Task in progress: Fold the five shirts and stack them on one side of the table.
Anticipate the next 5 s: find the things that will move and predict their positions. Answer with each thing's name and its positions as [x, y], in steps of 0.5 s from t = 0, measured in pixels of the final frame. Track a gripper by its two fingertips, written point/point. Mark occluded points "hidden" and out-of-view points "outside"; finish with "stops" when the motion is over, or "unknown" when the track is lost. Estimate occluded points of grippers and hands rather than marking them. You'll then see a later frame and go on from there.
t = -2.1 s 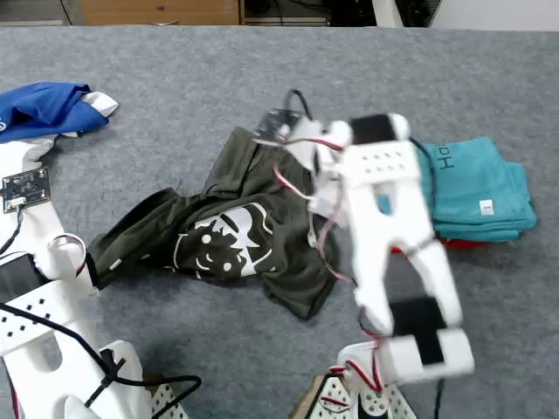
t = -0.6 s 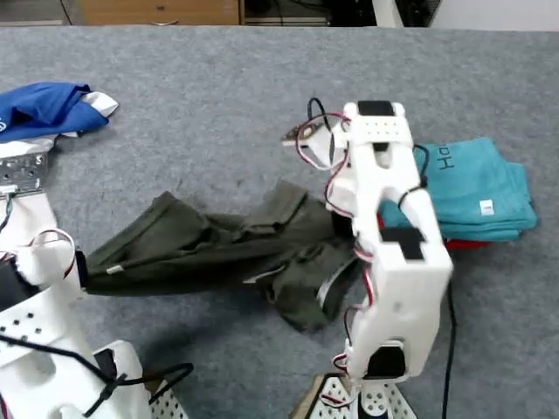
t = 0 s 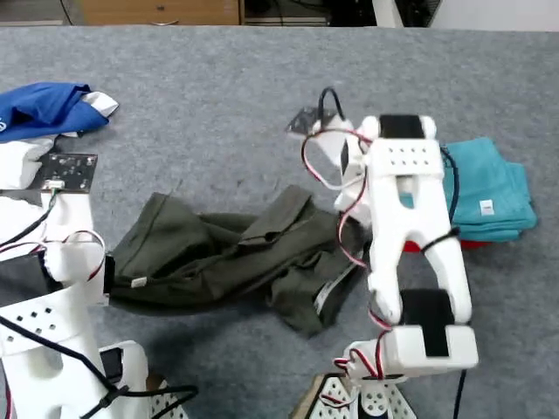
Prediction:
right gripper: [348, 234]/[360, 212] [309, 220]/[320, 198] [295, 207]/[300, 200] [276, 179]/[280, 175] [278, 169]/[283, 164] [283, 216]/[292, 201] [264, 205]/[271, 196] [269, 206]/[277, 196] [275, 216]/[284, 202] [258, 202]/[264, 196] [255, 180]/[259, 177]

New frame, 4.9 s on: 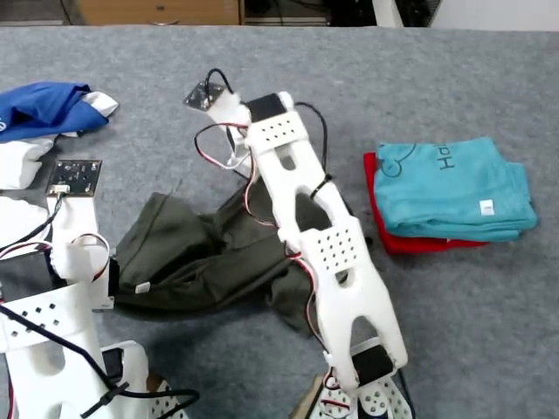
dark olive green T-shirt: [245, 252] [246, 250] [246, 251] [246, 251] [246, 251] [247, 248] [249, 227] [262, 238] [275, 249] [288, 260] [277, 252]
left gripper: [111, 291]/[115, 289] [111, 291]/[115, 289] [112, 292]/[116, 290] [113, 293]/[117, 292] [113, 293]/[117, 292] [113, 293]/[117, 292] [96, 260]/[100, 258] [64, 248]/[69, 246] [32, 236]/[37, 235] [0, 223]/[5, 223] [0, 216]/[4, 215]
right gripper: [252, 182]/[256, 179] [269, 170]/[273, 167] [261, 178]/[266, 172] [253, 186]/[259, 178] [255, 183]/[259, 180] [264, 164]/[268, 161] [269, 120]/[274, 116] [355, 135]/[364, 132] [441, 150]/[454, 148] [528, 166]/[543, 164] [485, 154]/[507, 150]

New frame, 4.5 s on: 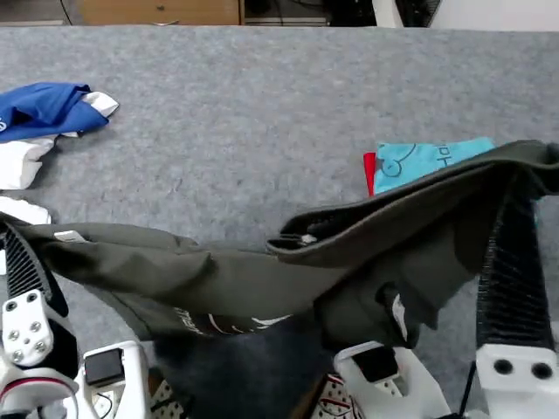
dark olive green T-shirt: [288, 260] [277, 252] [266, 244] [260, 241] [273, 250] [275, 227] [240, 253] [236, 217] [231, 195] [227, 179] [227, 168]
left gripper: [0, 223]/[5, 223] [0, 216]/[4, 215] [0, 208]/[3, 206] [0, 204]/[2, 200] [0, 205]/[2, 202] [0, 194]/[3, 191] [5, 180]/[10, 178] [30, 149]/[36, 148] [41, 122]/[47, 121] [46, 97]/[52, 97] [48, 74]/[54, 74]
right gripper: [528, 166]/[543, 164] [485, 154]/[507, 150] [443, 142]/[470, 136] [434, 148]/[464, 141] [527, 188]/[551, 183] [480, 120]/[516, 113] [402, 177]/[424, 171] [327, 78]/[339, 74] [299, 30]/[309, 25] [291, 8]/[300, 3] [296, 7]/[305, 3]

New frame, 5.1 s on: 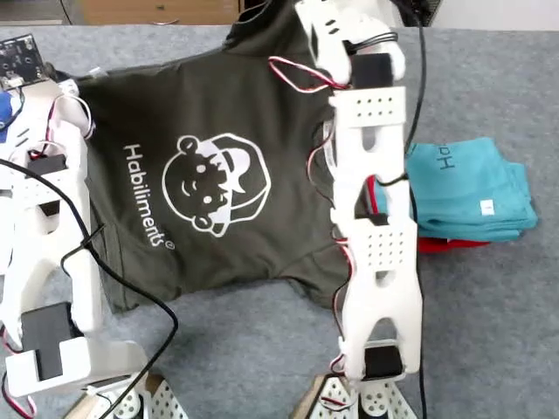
dark olive green T-shirt: [227, 166] [237, 194] [244, 213] [246, 218] [249, 223] [249, 228] [254, 197] [261, 156] [253, 150] [242, 152] [233, 153]
left gripper: [49, 70]/[54, 70] [85, 135]/[91, 134] [113, 192]/[118, 191] [123, 230]/[128, 228] [127, 254]/[132, 252] [107, 215]/[112, 214] [78, 201]/[84, 199] [47, 192]/[53, 191] outside outside outside
right gripper: [297, 7]/[306, 3] [307, 50]/[314, 45] [311, 85]/[317, 80] [307, 120]/[314, 116] [316, 188]/[322, 183] [351, 190]/[358, 185] [367, 114]/[380, 111] [378, 19]/[398, 19] outside outside outside

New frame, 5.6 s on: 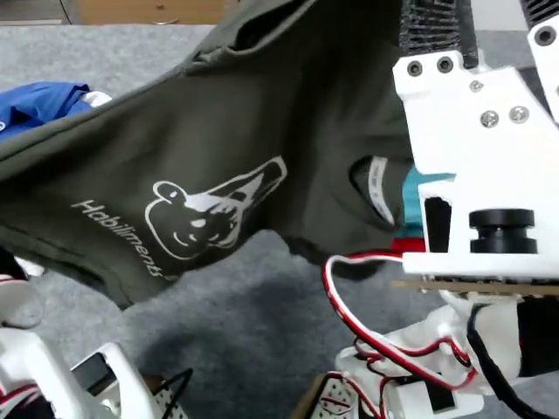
dark olive green T-shirt: [236, 147] [262, 196] [240, 175] [218, 153] [224, 165] [236, 185] [246, 201] [242, 201] [239, 201] stops
left gripper: outside [0, 239]/[3, 236] [8, 175]/[12, 173] [16, 110]/[22, 110] [50, 136]/[56, 135] [91, 184]/[97, 183] [125, 227]/[130, 226] [130, 248]/[135, 247] [135, 270]/[140, 268] [128, 268]/[139, 264] [113, 251]/[132, 242]
right gripper: outside [461, 0]/[524, 0] [384, 2]/[423, 0] [307, 3]/[322, 0] [302, 35]/[310, 32] [315, 75]/[322, 71] [328, 117]/[334, 113] [342, 167]/[348, 162] [356, 216]/[361, 212] [356, 224]/[364, 216] [346, 205]/[360, 190]

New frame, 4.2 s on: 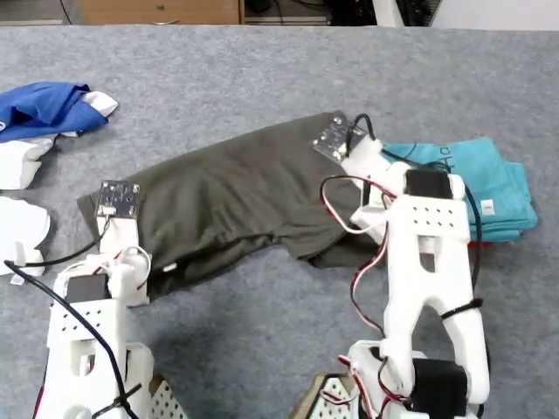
left gripper: [137, 278]/[142, 277] [122, 261]/[136, 255] [107, 244]/[130, 234] [100, 229]/[127, 218] [100, 216]/[125, 207] [100, 203]/[124, 196] [112, 235]/[130, 229] [123, 268]/[135, 263] [130, 295]/[138, 290] [121, 298]/[128, 293] [112, 301]/[119, 296]
right gripper: [362, 236]/[367, 231] [352, 216]/[362, 206] [343, 197]/[358, 180] [331, 181]/[348, 163] [318, 166]/[333, 151] [305, 151]/[319, 140] [308, 155]/[319, 146] [310, 160]/[319, 153] [314, 171]/[320, 164] [322, 207]/[327, 195] [330, 244]/[334, 227]

